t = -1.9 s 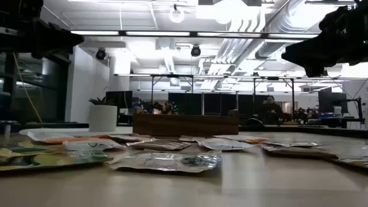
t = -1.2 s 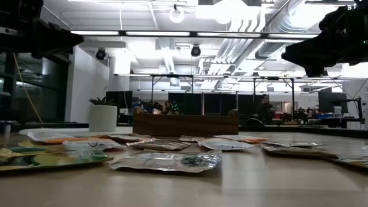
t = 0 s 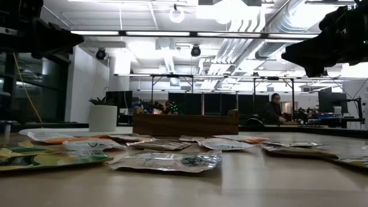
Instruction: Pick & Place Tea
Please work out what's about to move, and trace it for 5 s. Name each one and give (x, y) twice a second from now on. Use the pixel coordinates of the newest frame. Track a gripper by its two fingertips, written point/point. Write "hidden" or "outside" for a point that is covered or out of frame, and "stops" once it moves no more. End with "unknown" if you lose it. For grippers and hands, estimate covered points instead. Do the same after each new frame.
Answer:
robot's left gripper: (82, 40)/(82, 40) (82, 40)/(82, 40) (78, 35)/(78, 35) (68, 28)/(68, 28) (52, 62)/(52, 62) (33, 94)/(27, 78) (23, 126)/(21, 106) (24, 137)/(26, 120) (21, 147)/(30, 131) (21, 151)/(30, 135) (26, 151)/(36, 136)

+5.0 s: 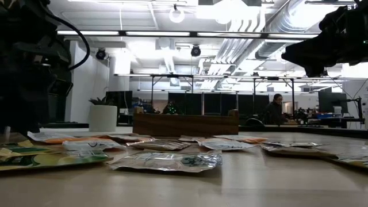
white and orange tea packet: (56, 137) (57, 137) (64, 137) (59, 134) (90, 83) (126, 66) (149, 79) (158, 95) (158, 103) (158, 110) (158, 115)
robot's left gripper: (26, 151)/(36, 136) (33, 150)/(39, 139) (39, 146)/(39, 146) (43, 130)/(43, 130) (82, 67)/(82, 67) (123, 55)/(123, 55) (147, 70)/(147, 70) (152, 90)/(152, 90) (151, 102)/(151, 102) (152, 106)/(152, 106) (153, 105)/(152, 106)

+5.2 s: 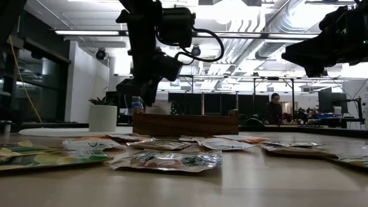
robot's left gripper: (152, 103)/(150, 106) (149, 96)/(144, 101) (142, 89)/(128, 89) (129, 97)/(112, 96) (141, 119)/(127, 120) (149, 120)/(124, 121) (148, 125)/(122, 126) (145, 129)/(119, 128) (138, 137)/(113, 137) (133, 140)/(117, 140) (126, 139)/(120, 139)

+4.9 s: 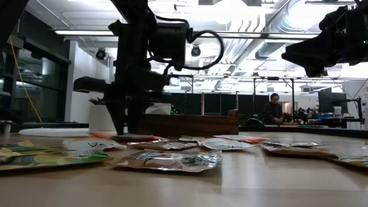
white and orange tea packet: (110, 136) (118, 121) (126, 106) (135, 91) (147, 91) (160, 90) (161, 103) (158, 110) (156, 114) (155, 118) (154, 120)
white and orange tea packet: (137, 138) (140, 138) (142, 138) stops
robot's left gripper: (128, 139)/(120, 139) (122, 132)/(122, 132) (126, 112)/(126, 112) (147, 85)/(147, 85) (160, 77)/(160, 77) (165, 84)/(165, 84) (167, 97)/(167, 97) (165, 102)/(165, 102) (161, 104)/(161, 104) (160, 106)/(160, 106) (162, 102)/(158, 109)

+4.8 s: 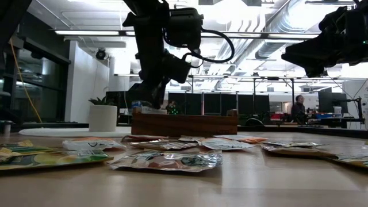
robot's left gripper: (161, 104)/(159, 108) (161, 89)/(157, 95) (151, 71)/(152, 72) (119, 94)/(127, 84) (111, 107)/(123, 93) (122, 118)/(137, 105) (117, 133)/(135, 122) (121, 128)/(138, 118) (120, 130)/(137, 120) (119, 140)/(137, 131) (128, 142)/(145, 131)

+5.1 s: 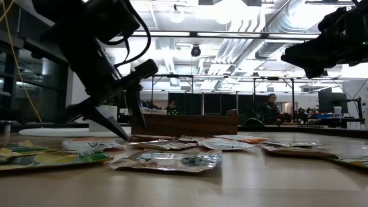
white and orange tea packet: (151, 139) (154, 139) (155, 139) (155, 139) (155, 139) (154, 137) (145, 135) (143, 125) (140, 98) (147, 75) (152, 82)
robot's left gripper: (128, 146)/(145, 136) (123, 154)/(141, 145) (116, 157)/(134, 149) (115, 161)/(132, 155) (116, 161)/(131, 156) (121, 161)/(123, 160) (124, 155)/(124, 155) (126, 123)/(126, 123) (132, 90)/(132, 90) (144, 66)/(144, 66) (149, 72)/(149, 72)

